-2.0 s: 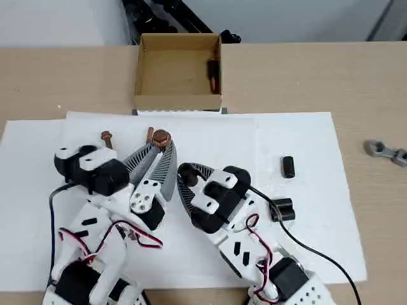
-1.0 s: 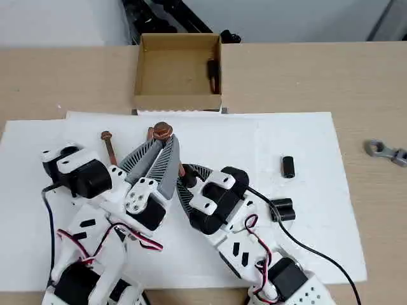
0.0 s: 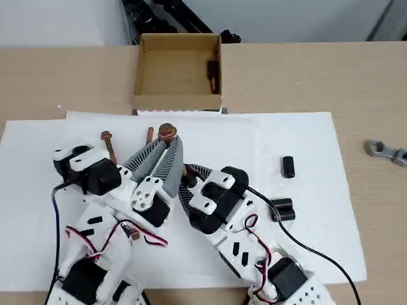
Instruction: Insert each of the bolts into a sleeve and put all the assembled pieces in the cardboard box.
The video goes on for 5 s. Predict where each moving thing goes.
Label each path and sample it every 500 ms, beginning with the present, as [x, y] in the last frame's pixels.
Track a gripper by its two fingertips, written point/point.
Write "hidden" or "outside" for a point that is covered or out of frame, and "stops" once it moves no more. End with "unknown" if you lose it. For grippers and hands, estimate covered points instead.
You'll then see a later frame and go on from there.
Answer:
copper bolt: [175, 152] [168, 146] [174, 151] [173, 159] [180, 173] [182, 175] [187, 182] hidden hidden hidden hidden
left gripper: [163, 139]/[177, 135] [155, 133]/[169, 130] [162, 139]/[179, 135] [163, 149]/[189, 144] [175, 149]/[201, 154] [170, 148]/[195, 152] [147, 151]/[176, 159] [97, 155]/[111, 157] [78, 162]/[86, 162] [82, 169]/[90, 169] [85, 163]/[95, 162]
right gripper: [179, 177]/[191, 166] [179, 176]/[191, 166] [179, 177]/[191, 166] [179, 177]/[192, 167] [180, 178]/[193, 168] [181, 179]/[193, 167] [184, 172]/[196, 162] [200, 142]/[211, 135] [207, 94]/[218, 90] [200, 73]/[211, 70] [208, 77]/[220, 74]

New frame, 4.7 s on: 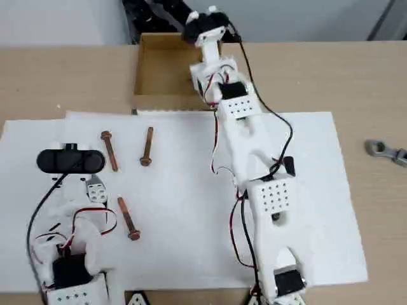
copper bolt: [110, 150] [110, 150] [110, 150] [110, 150] [110, 150] [110, 150] [110, 150] [110, 149] [111, 146] [111, 142] [107, 141]
left gripper: [84, 172]/[92, 171] [86, 157]/[96, 156] [88, 142]/[100, 141] [92, 132]/[106, 130] [99, 137]/[117, 133] [101, 141]/[122, 136] [101, 143]/[117, 140] [102, 142]/[112, 139] [103, 138]/[113, 135] [104, 134]/[114, 131] [99, 131]/[110, 129]
right gripper: [196, 74]/[207, 71] [217, 78]/[230, 75] [238, 82]/[253, 79] [265, 107]/[282, 105] [288, 163]/[306, 161] [289, 171]/[306, 170] stops

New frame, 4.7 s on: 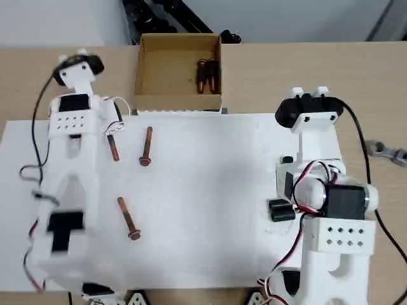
copper bolt: [111, 141] [104, 142] [97, 142] [91, 143] stops
black sleeve: [288, 166] [288, 166] [288, 166] [288, 166] hidden hidden hidden hidden hidden hidden [295, 143]
left gripper: [104, 132]/[114, 130] [96, 130]/[107, 128] [88, 129]/[99, 127] [81, 127]/[93, 126] [81, 127]/[93, 126] [82, 128]/[94, 127] [83, 129]/[95, 128] [83, 130]/[95, 129] [83, 130]/[95, 128] stops
right gripper: [289, 172]/[307, 171] [288, 168]/[307, 168] [288, 164]/[307, 165] [287, 161]/[307, 162] [281, 163]/[301, 164] [279, 165]/[299, 166] [279, 166]/[298, 168] [279, 167]/[298, 168] [278, 167]/[295, 168] [283, 164]/[296, 166] [287, 152]/[300, 152]

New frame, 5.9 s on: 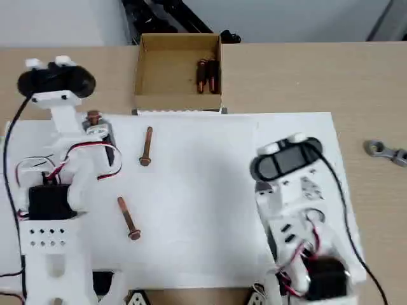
copper bolt: [98, 139] [111, 121] [137, 135] [138, 132] [159, 135] [180, 137] [199, 141] [211, 148] [203, 140] [201, 139] [198, 135]
black sleeve: [263, 170] [233, 148] [209, 143] [209, 168] [211, 166] [214, 165] [216, 163] [217, 163] [222, 156] [224, 153] [226, 151]
left gripper: [88, 121]/[100, 120] [99, 106]/[113, 103] [121, 117]/[137, 114] [121, 119]/[137, 115] [144, 120]/[160, 116] [166, 120]/[182, 118] [187, 121]/[203, 120] [197, 127]/[214, 128] [189, 123]/[206, 122] [188, 122]/[206, 121] [185, 119]/[203, 118]
right gripper: [256, 174]/[270, 168] [226, 152]/[240, 147] [202, 147]/[216, 138] [201, 172]/[214, 161] [203, 170]/[217, 160] [206, 169]/[220, 159] [208, 167]/[223, 157] [208, 167]/[223, 156] [214, 160]/[228, 151] [215, 157]/[230, 148] [217, 155]/[233, 145]

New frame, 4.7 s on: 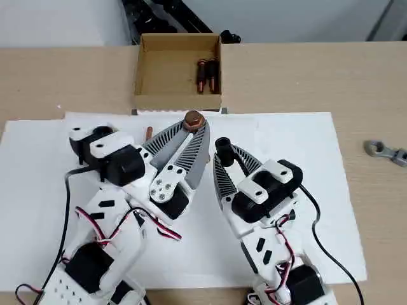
copper bolt: [200, 139] [197, 133] [203, 137] [219, 134] [209, 125] [215, 120] [219, 120] [220, 129] [223, 145] [228, 152] [234, 132]
black sleeve: [225, 152] [226, 150] [226, 151] [225, 152] [225, 152] [226, 152] [226, 152] [226, 152] [225, 152] [227, 151] [235, 133]
left gripper: [188, 121]/[205, 121] [182, 117]/[201, 116] [189, 119]/[207, 118] [208, 116]/[225, 116] [197, 107]/[214, 108] [203, 102]/[221, 103] [208, 102]/[224, 102] [209, 110]/[228, 108] [210, 116]/[235, 119] [185, 115]/[198, 119] [127, 110]/[134, 111]
right gripper: [216, 156]/[231, 146] [218, 154]/[233, 144] [217, 155]/[232, 146] [217, 156]/[232, 146] [216, 156]/[232, 146] [217, 156]/[233, 146] [217, 156]/[233, 146] [217, 156]/[233, 146] [216, 157]/[232, 147] [218, 154]/[234, 144] [225, 136]/[241, 128]

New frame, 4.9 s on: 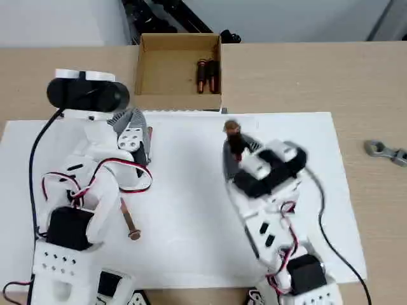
copper bolt: [235, 139] [229, 105] [224, 70] [212, 58] [197, 69] [187, 74] [180, 76] stops
black sleeve: [236, 140] [230, 102] [223, 64] [211, 52] [196, 66] [187, 72] [180, 76] stops
left gripper: [132, 109]/[139, 110] [110, 115]/[118, 116] [89, 121]/[97, 121] [88, 130]/[96, 130] [74, 132]/[82, 132] [80, 138]/[90, 138] [92, 146]/[104, 146] [101, 156]/[114, 154] [100, 169]/[119, 167] [104, 183]/[126, 180] [106, 194]/[128, 191]
right gripper: [226, 143]/[242, 135] [222, 107]/[236, 101] [217, 70]/[230, 66] [206, 58]/[217, 54] [191, 69]/[202, 65] [205, 65]/[218, 61] [226, 57]/[243, 53] [258, 81]/[276, 78] [269, 142]/[288, 139] [269, 162]/[288, 159] [268, 164]/[287, 161]

